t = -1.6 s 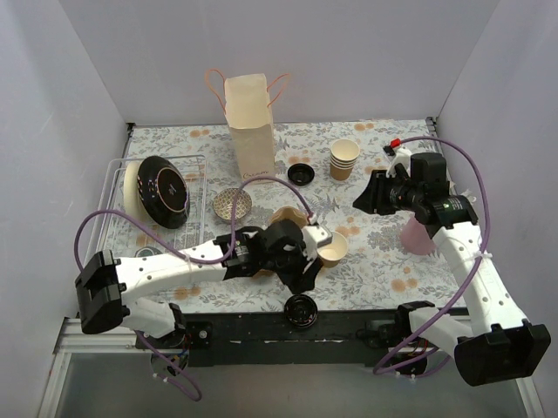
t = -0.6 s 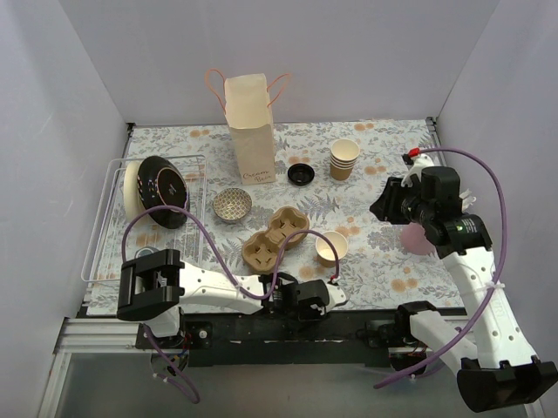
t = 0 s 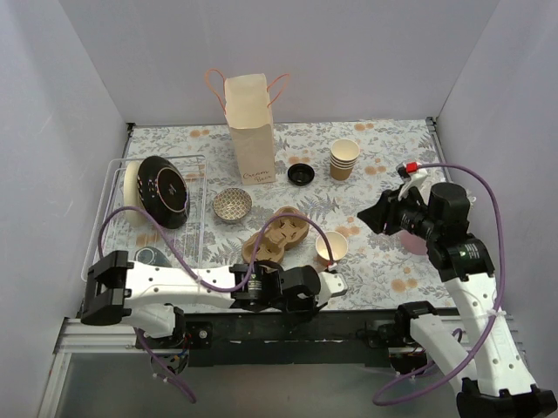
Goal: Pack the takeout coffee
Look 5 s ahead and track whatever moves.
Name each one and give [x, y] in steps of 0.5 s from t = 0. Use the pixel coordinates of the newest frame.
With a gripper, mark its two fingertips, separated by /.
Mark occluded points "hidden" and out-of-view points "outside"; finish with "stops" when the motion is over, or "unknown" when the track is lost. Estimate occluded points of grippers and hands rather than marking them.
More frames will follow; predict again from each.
black coffee lid: hidden hidden [310, 229] [315, 230] [314, 242] [311, 244] [308, 236] [317, 236] [329, 239] stops
robot's left gripper: [309, 316]/[310, 319] [304, 236]/[304, 237] [306, 231]/[305, 231] [310, 234]/[309, 234] [314, 245]/[313, 246] [313, 251]/[313, 250] [323, 187]/[327, 183] [294, 186]/[308, 190] [311, 208]/[323, 220] [307, 222]/[319, 233] [311, 230]/[323, 241]
robot's right gripper: [358, 212]/[367, 209] [337, 245]/[344, 225] [332, 238]/[333, 216] [328, 230]/[330, 198] [323, 240]/[319, 211] [319, 249]/[315, 235] [316, 246]/[315, 241] [331, 236]/[332, 235] [332, 244]/[333, 244] stops

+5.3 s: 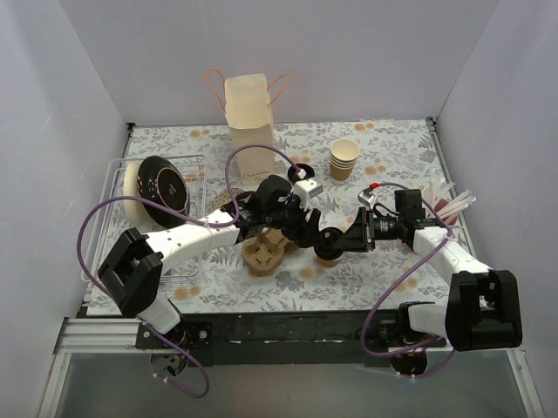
black coffee lid: [330, 243] [330, 245] [330, 246] [330, 252] [301, 270] [297, 275] [296, 275] [295, 274] [312, 258] [315, 267] [315, 270]
robot's left gripper: [311, 231]/[322, 242] [312, 235]/[323, 246] [312, 236]/[324, 247] [312, 239]/[324, 250] [313, 239]/[326, 251] [303, 245]/[315, 255] [293, 283]/[303, 293] [302, 285]/[303, 287] [318, 259]/[318, 260] [316, 268]/[316, 267] [319, 268]/[319, 267]
robot's right gripper: [333, 244]/[334, 246] [333, 245]/[334, 247] [334, 245]/[335, 248] [336, 244]/[338, 247] [339, 238]/[341, 240] [351, 213]/[355, 213] [362, 206]/[367, 206] [358, 204]/[366, 202] [341, 243]/[345, 217] [329, 270]/[324, 242] [324, 268]/[320, 247]

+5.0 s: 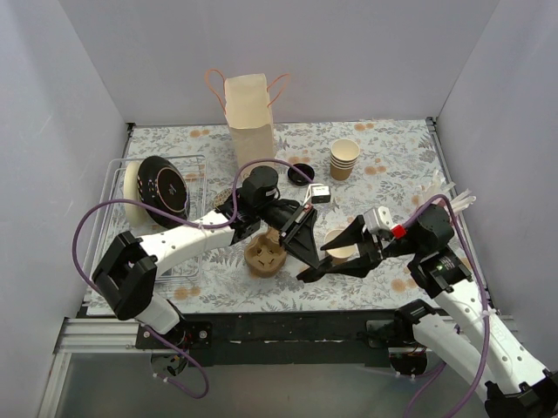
black coffee lid: [315, 270] [315, 272] [307, 260] [307, 249] [308, 241] [308, 236] [309, 233] [334, 239] [346, 242] stops
robot's left gripper: [319, 268]/[319, 267] [320, 268]/[320, 267] [321, 248]/[323, 242] [294, 202]/[293, 208] [297, 215]/[290, 228] [299, 228]/[294, 236] [299, 228]/[297, 231] [322, 228]/[324, 228] [336, 241]/[339, 240] stops
robot's right gripper: [324, 268]/[320, 248] [326, 275]/[321, 253] [316, 260]/[316, 260] [315, 240]/[315, 240] [315, 234]/[315, 234] [314, 226]/[314, 226] [316, 223]/[316, 222] [348, 175]/[361, 174] [360, 218]/[375, 219] [357, 233]/[369, 235] [355, 240]/[367, 242]

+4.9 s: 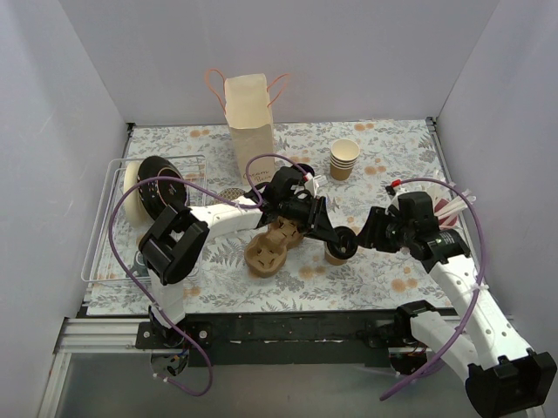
black coffee lid: [342, 242] [340, 244] [333, 242] [330, 241] [330, 242] [330, 242] [330, 242] [330, 242] [329, 242] [334, 242] [337, 242]
robot's left gripper: [334, 241]/[338, 240] [331, 242]/[336, 241] [327, 240]/[335, 238] [322, 238]/[335, 237] [323, 235]/[337, 234] [319, 226]/[336, 226] [310, 221]/[324, 223] [313, 238]/[327, 242] [314, 241]/[324, 244] [322, 240]/[332, 243] [323, 240]/[333, 243]
robot's right gripper: [355, 240]/[367, 242] [353, 241]/[363, 243] [352, 241]/[361, 242] [352, 242]/[360, 243] [351, 241]/[359, 242] [350, 239]/[358, 240] [347, 232]/[355, 233] [339, 229]/[347, 230] [340, 240]/[347, 240] [348, 241]/[356, 242] [357, 234]/[363, 236]

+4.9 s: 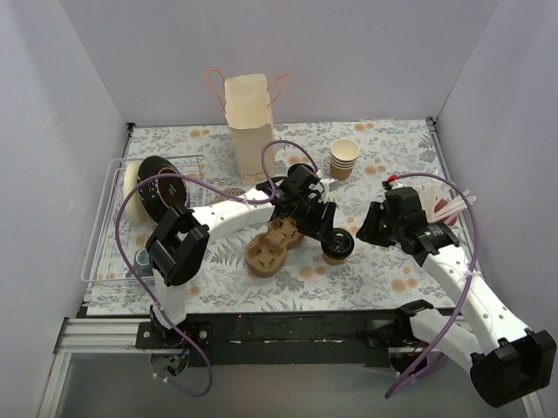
robot's right gripper: [358, 234]/[364, 235] [353, 241]/[357, 242] [354, 241]/[355, 241] [352, 234]/[361, 237] [348, 232]/[357, 234] [348, 241]/[355, 242] stops

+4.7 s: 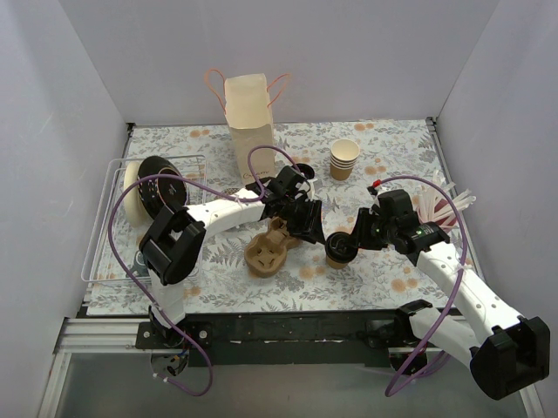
black coffee lid: [341, 246] [341, 247] [341, 247] [340, 247] [339, 247] [334, 250] [330, 253] [330, 253] [330, 253] [329, 249] [329, 248]
brown paper cup: [340, 251] [340, 251] [340, 252] [339, 251] [338, 251] [333, 255] [330, 257] stops
robot's left gripper: [316, 243]/[325, 243] [319, 239]/[327, 239] [322, 244]/[328, 244] [319, 249]/[325, 249] [314, 246]/[326, 246] [311, 222]/[322, 222] [308, 244]/[317, 245] [310, 245]/[317, 246] [306, 246]/[317, 248] [301, 242]/[314, 244] [303, 246]/[317, 247]
robot's right gripper: [348, 241]/[354, 242] [348, 242]/[354, 242] [348, 242]/[354, 242] [346, 242]/[351, 242] [345, 240]/[350, 240] [338, 244]/[343, 242] [334, 244]/[338, 242] [334, 244]/[338, 242] [333, 244]/[337, 242] [329, 238]/[333, 235] [330, 239]/[334, 236]

